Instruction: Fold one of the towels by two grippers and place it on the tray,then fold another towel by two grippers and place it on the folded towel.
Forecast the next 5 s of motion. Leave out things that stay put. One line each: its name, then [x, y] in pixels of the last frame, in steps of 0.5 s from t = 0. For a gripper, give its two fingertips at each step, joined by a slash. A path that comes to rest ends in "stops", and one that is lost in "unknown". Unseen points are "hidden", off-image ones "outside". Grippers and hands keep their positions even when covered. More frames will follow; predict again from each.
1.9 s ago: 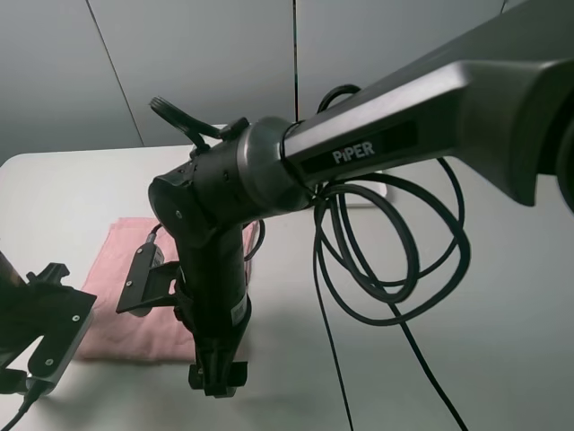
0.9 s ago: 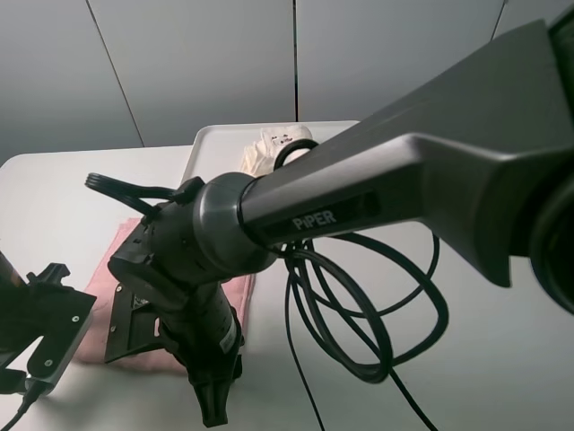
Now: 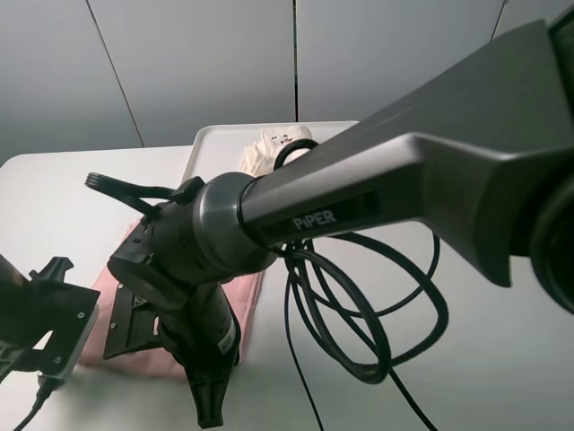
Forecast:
pink towel: [174, 298] [175, 299] [178, 281] [193, 256] [197, 253] [197, 243] [193, 245] stops
left gripper: [79, 341]/[72, 352] [82, 338]/[77, 347] [82, 311]/[80, 318] [104, 248]/[102, 257] [122, 238]/[119, 246] [136, 228]/[133, 238] [138, 210]/[117, 230] [150, 195]/[112, 195] [130, 228]/[89, 223] [128, 241]/[88, 237] [126, 244]/[86, 239]
right gripper: [228, 361]/[231, 353] [228, 359]/[231, 351] [236, 312]/[239, 305] [249, 281]/[254, 274] [251, 245]/[257, 241] [252, 232]/[259, 229] [239, 235]/[307, 193] [261, 252]/[315, 224] [260, 260]/[314, 233] [259, 265]/[313, 238] [247, 254]/[307, 235]

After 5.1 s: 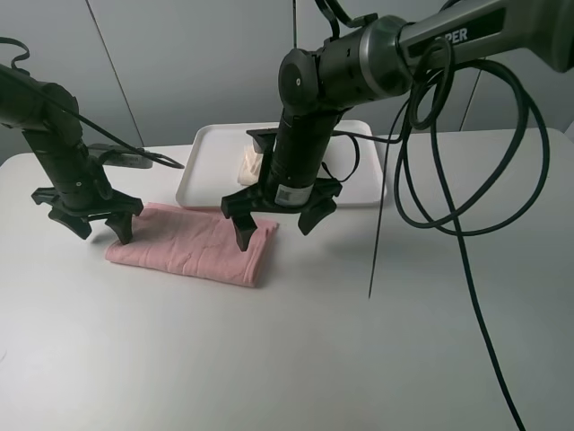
pink towel: [192, 245] [192, 245] [191, 245] [185, 246] [185, 243] [176, 238] [162, 236] [154, 236] [155, 235] [153, 234] [152, 230]
left gripper: [126, 243]/[86, 239] [126, 243]/[86, 239] [126, 243]/[86, 239] [126, 243]/[86, 239] [126, 243]/[86, 239] [126, 243]/[86, 239] [126, 243]/[86, 239] [126, 243]/[86, 240] [127, 243]/[89, 240] [133, 208]/[92, 204] [130, 193]/[89, 188]
right gripper: [244, 251]/[305, 234] [227, 259]/[289, 247] [221, 263]/[280, 252] [230, 267]/[256, 261] [236, 262]/[250, 256] [220, 241]/[229, 236] [176, 231]/[185, 228] [148, 228]/[157, 228] [147, 220]/[156, 221] [148, 222]/[157, 222] [135, 210]/[159, 216]

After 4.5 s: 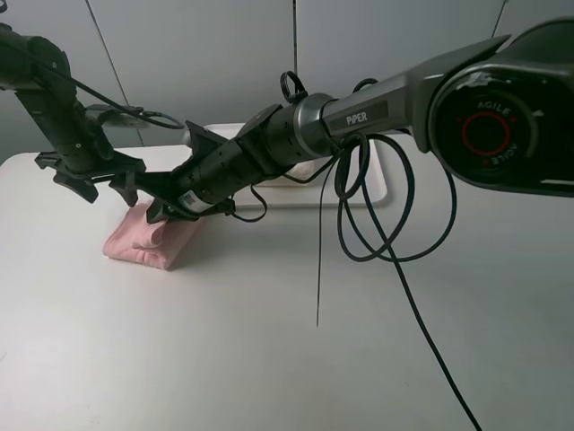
pink towel: [153, 233] [152, 230] [150, 227] [148, 225] [148, 225] [147, 226] [140, 230] [170, 199] [205, 163] [234, 129] [258, 118]
left gripper: [133, 207]/[92, 202] [129, 192]/[89, 188] [126, 178]/[86, 174] [120, 165]/[79, 161] [128, 166]/[89, 163] [133, 167]/[94, 164] stops
right gripper: [148, 222]/[157, 222] [135, 209]/[160, 216] [122, 196]/[162, 210] [142, 190]/[186, 207] [153, 209]/[193, 226] [157, 220]/[190, 237] [162, 230]/[175, 236] [187, 194]/[196, 196] [216, 154]/[224, 155] [245, 120]/[254, 122] [269, 109]/[278, 112]

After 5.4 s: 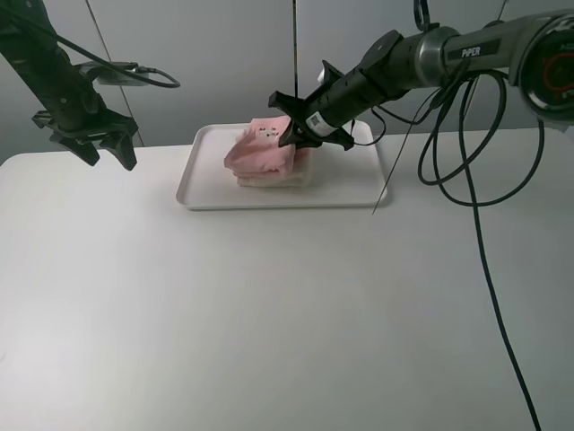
left gripper: [131, 171]/[93, 165] [131, 171]/[93, 166] [124, 151]/[85, 146] [81, 143]/[33, 137] outside outside outside outside outside outside outside
right gripper: [279, 145]/[288, 147] [268, 137]/[308, 152] [301, 97]/[356, 96] [369, 120]/[433, 105] outside outside outside outside outside outside outside

